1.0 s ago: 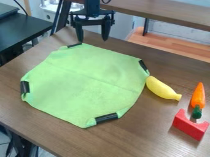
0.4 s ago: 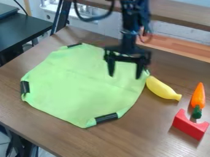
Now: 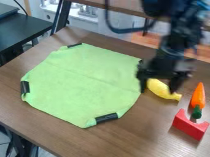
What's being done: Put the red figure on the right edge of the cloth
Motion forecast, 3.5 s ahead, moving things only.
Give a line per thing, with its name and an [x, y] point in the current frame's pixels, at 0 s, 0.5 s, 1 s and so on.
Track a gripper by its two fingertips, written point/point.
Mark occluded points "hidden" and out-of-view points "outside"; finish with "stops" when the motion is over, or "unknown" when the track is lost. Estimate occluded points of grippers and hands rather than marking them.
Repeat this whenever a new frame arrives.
red arch block: [190, 126] [190, 126] [184, 123] [171, 116] [157, 108] [134, 104] [111, 99] [93, 96]
black robot gripper: [142, 93]/[171, 94] [164, 112]/[187, 109] [171, 122]/[190, 117] [158, 118]/[175, 112] [145, 114]/[160, 108] [123, 108]/[138, 104] [101, 102]/[116, 100] [83, 97]/[98, 96]

